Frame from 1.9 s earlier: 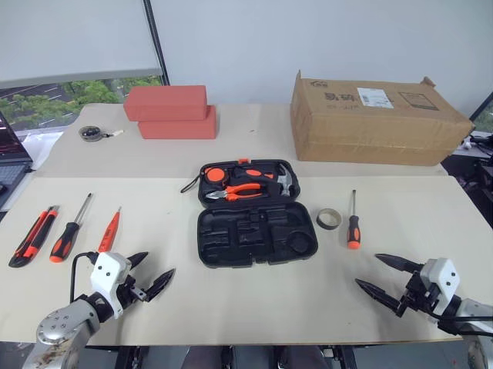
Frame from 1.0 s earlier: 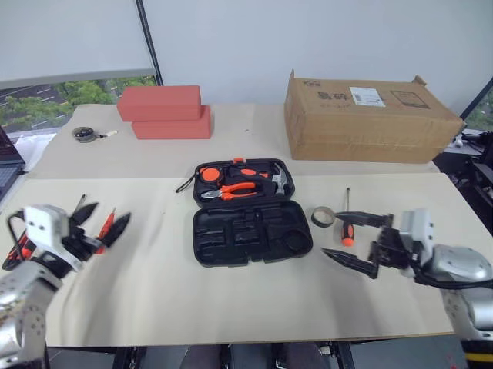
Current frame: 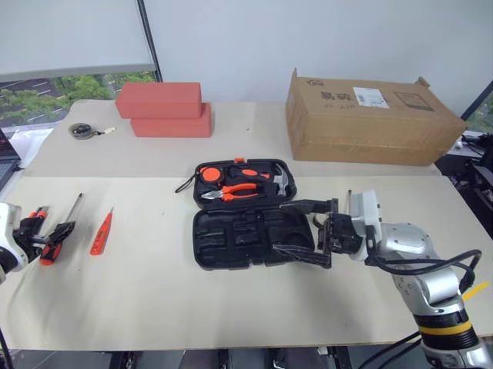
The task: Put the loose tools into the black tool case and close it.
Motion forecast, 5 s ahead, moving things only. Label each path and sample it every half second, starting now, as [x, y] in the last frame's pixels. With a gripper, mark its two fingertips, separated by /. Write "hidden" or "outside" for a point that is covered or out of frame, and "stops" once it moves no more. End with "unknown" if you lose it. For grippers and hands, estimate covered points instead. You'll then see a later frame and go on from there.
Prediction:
black and orange Phillips screwdriver: [59, 233] [59, 233] [120, 223] [180, 213] [235, 207] [241, 212] [240, 210] [240, 210] [240, 210] [240, 211] [247, 212]
black and orange flathead screwdriver: [350, 223] [350, 223] [350, 223] [350, 223] [351, 224] [352, 224] [354, 225] [354, 225] [353, 225] [353, 225] [358, 229]
orange voltage tester pen: [102, 233] [102, 233] hidden hidden [104, 232] [107, 230] [109, 228] hidden [110, 229] [112, 230] [121, 230]
orange and black utility knife: [23, 238] [23, 238] [23, 239] [24, 239] [25, 238] [28, 235] [31, 233] [33, 234] [34, 234] [37, 235] [49, 233]
roll of black tape: [324, 219] [324, 219] [325, 219] [325, 219] [326, 219] [328, 220] [329, 220] [329, 220] [329, 220] [328, 221] [333, 224]
left gripper: [42, 218]/[75, 222] [48, 239]/[80, 238] [112, 226]/[133, 227] [175, 214]/[185, 217] [232, 204]/[233, 211] [233, 210]/[234, 216] [232, 194]/[231, 205] [235, 154]/[229, 175] [236, 202]/[240, 208] [230, 207]/[234, 211] [236, 210]/[239, 214]
right gripper: [279, 206]/[272, 247] [285, 205]/[277, 245] [308, 210]/[296, 247] [331, 216]/[315, 249] [349, 219]/[330, 250] [350, 217]/[330, 247] [351, 215]/[330, 246] [350, 212]/[329, 245] [349, 214]/[327, 245] stops

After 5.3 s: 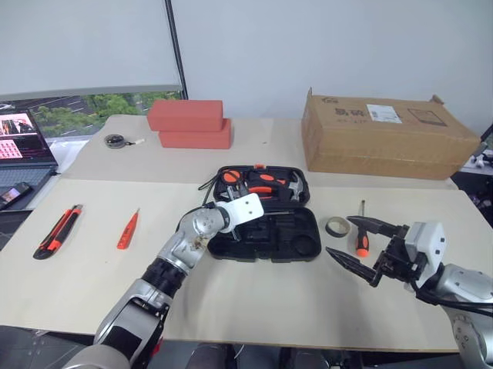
black and orange Phillips screwdriver: [251, 214] [250, 214] [249, 214] [249, 214] [247, 213] [242, 213] [239, 212] stops
black and orange flathead screwdriver: [362, 232] [362, 231] [361, 230] [362, 229] [363, 226] [357, 208] [319, 192] [263, 211] [263, 218] stops
orange voltage tester pen: [128, 230] [124, 231] [118, 231] hidden hidden hidden hidden hidden hidden hidden hidden
orange and black utility knife: [58, 232] [51, 234] [42, 235] [41, 235] [38, 236] [30, 240] [25, 243] stops
roll of black tape: [337, 227] [337, 226] [336, 224] [337, 224] [336, 223] [330, 221] [327, 220] [327, 220] [324, 219] [324, 219] hidden
black tool case: [263, 214] [262, 214] [260, 213] [261, 213] [260, 212] [254, 211] [250, 211] [251, 210] [248, 210] stops
left gripper: [241, 212]/[244, 216] [245, 208]/[248, 212] [250, 204]/[253, 207] [240, 199]/[242, 221] [236, 198]/[234, 236] [232, 194]/[233, 232] [205, 190]/[215, 224] [169, 206]/[185, 240] [168, 208]/[184, 241] [170, 207]/[186, 240] [162, 208]/[180, 236]
right gripper: [346, 218]/[325, 248] [347, 218]/[326, 248] [347, 218]/[326, 248] [364, 226]/[337, 242] [376, 232]/[352, 237] [369, 215]/[358, 220] [331, 193]/[325, 203] [275, 200]/[275, 217] [269, 188]/[268, 215] [260, 192]/[256, 205] [257, 205]/[255, 211]

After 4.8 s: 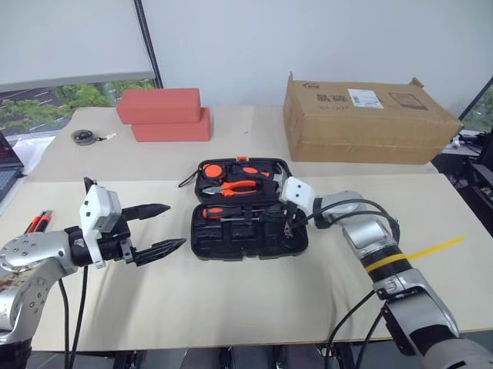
orange voltage tester pen: hidden hidden [104, 234] [112, 229] [162, 220] [217, 222] [222, 224] [226, 224] stops
left gripper: [171, 207]/[186, 240] [148, 209]/[171, 231] [92, 230]/[125, 235] [104, 229]/[121, 231] [159, 217]/[163, 224] [209, 217]/[209, 228] [215, 218]/[216, 229] [220, 211]/[222, 223] [222, 194]/[227, 208] [225, 176]/[231, 192] [224, 218]/[227, 222]
right gripper: [260, 212]/[260, 217] [251, 194]/[249, 203] [252, 196]/[251, 227] [255, 194]/[255, 230] [275, 195]/[272, 229] [298, 200]/[291, 233] [301, 203]/[292, 236] [301, 203]/[290, 235] [299, 204]/[288, 236] [297, 204]/[287, 237] [293, 204]/[283, 236]

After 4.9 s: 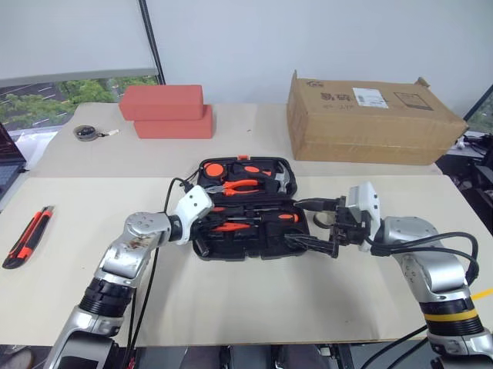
black and orange Phillips screwdriver: [240, 211] [237, 212] [235, 211] [240, 212] [239, 212] [234, 212] stops
black and orange flathead screwdriver: [264, 218] [262, 218] [260, 218] [263, 219] [263, 218] [259, 218] stops
orange and black utility knife: [28, 237] [28, 240] [24, 241] [28, 238] [27, 238] [19, 243] [13, 247] [7, 251] [20, 224] [38, 188] [130, 184]
roll of black tape: [325, 219] [324, 219] [321, 218] hidden hidden hidden hidden [315, 217] stops
black tool case: [250, 210] [247, 211] [246, 211] [250, 211] [250, 210] [245, 211] [242, 211] stops
left gripper: [223, 217]/[226, 221] [224, 222]/[227, 226] [190, 178]/[195, 185] [51, 209]/[89, 210] [9, 238]/[47, 237] [9, 243]/[45, 239] [5, 247]/[32, 245] [0, 251]/[18, 251] [13, 225]/[30, 224] [30, 193]/[48, 191] [122, 185]/[132, 195]
right gripper: [293, 204]/[283, 236] [293, 204]/[283, 236] [286, 198]/[277, 231] [257, 190]/[254, 227] [257, 194]/[255, 230] [258, 194]/[257, 230] [261, 194]/[258, 230] [264, 194]/[260, 230] [264, 193]/[260, 229] [265, 193]/[261, 228] [273, 193]/[268, 228]

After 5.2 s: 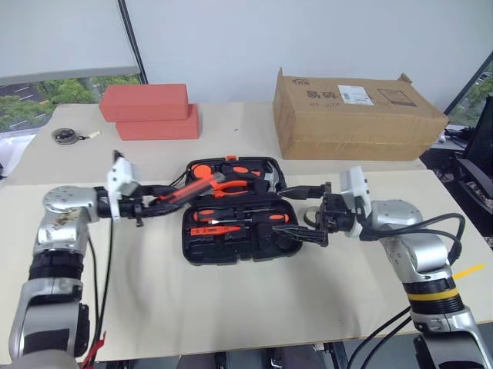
orange and black utility knife: [187, 191] [220, 233] [223, 242] [231, 243] [232, 244] [233, 245] [234, 245] stops
black tool case: [238, 211] [242, 211] [246, 211] [245, 211] [244, 211] [246, 211] stops
left gripper: [178, 188]/[183, 206] [211, 224]/[210, 247] [208, 234]/[210, 254] [217, 231]/[219, 254] [219, 218]/[221, 256] [237, 222]/[236, 237] [241, 236]/[242, 240] [241, 235]/[242, 240] [233, 214]/[236, 224] [209, 188]/[222, 215] [201, 188]/[213, 223]
right gripper: [277, 193]/[272, 228] [290, 201]/[283, 235] [290, 208]/[283, 242] [290, 207]/[283, 242] [289, 206]/[282, 242] [285, 207]/[279, 242] [286, 208]/[280, 242] [293, 209]/[285, 241] [315, 206]/[304, 234] [331, 207]/[320, 234] [333, 210]/[324, 237]

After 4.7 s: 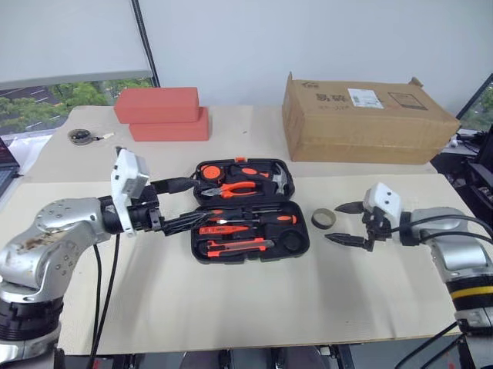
black and orange Phillips screwdriver: [236, 213] [238, 214] [238, 214] [237, 214] [237, 214] [238, 214] [238, 214] [236, 214] [234, 213] [230, 214] [226, 215]
black and orange flathead screwdriver: [262, 220] [263, 220] [263, 220] [262, 220] [263, 220] [263, 220] [263, 220] [262, 220] [259, 219] [255, 219] [251, 219]
orange voltage tester pen: [226, 230] [226, 230] [226, 230] [226, 230] [226, 230] [226, 230] [227, 230] [225, 230] [223, 229] [218, 230] [214, 231]
orange and black utility knife: [236, 248] [237, 248] [237, 248] [236, 248] [236, 248] [237, 248] [237, 248] [236, 248] [234, 247] [230, 248] [226, 248]
roll of black tape: [324, 218] [324, 219] [323, 219] [318, 212] [294, 225] [292, 238] [293, 238] [292, 240] [289, 240] [285, 240] [282, 240]
black tool case: [248, 212] [249, 212] [249, 212] [248, 212] [248, 212] [249, 212] [249, 212] [248, 212] [245, 212] [240, 212] [236, 212]
left gripper: [200, 182]/[213, 214] [202, 193]/[213, 229] [204, 200]/[213, 238] [205, 204]/[214, 242] [206, 204]/[213, 242] [206, 202]/[214, 241] [206, 204]/[214, 242] [205, 204]/[213, 242] [177, 180]/[191, 201] [161, 169]/[180, 175] [163, 178]/[182, 178]
right gripper: [334, 209]/[324, 235] [333, 210]/[324, 238] [326, 215]/[321, 232] [318, 214]/[315, 220] [299, 227]/[294, 234] [297, 239]/[292, 247] [279, 226]/[276, 241] [278, 226]/[276, 236] [285, 196]/[284, 201] [284, 174]/[284, 179] [280, 175]/[282, 180]

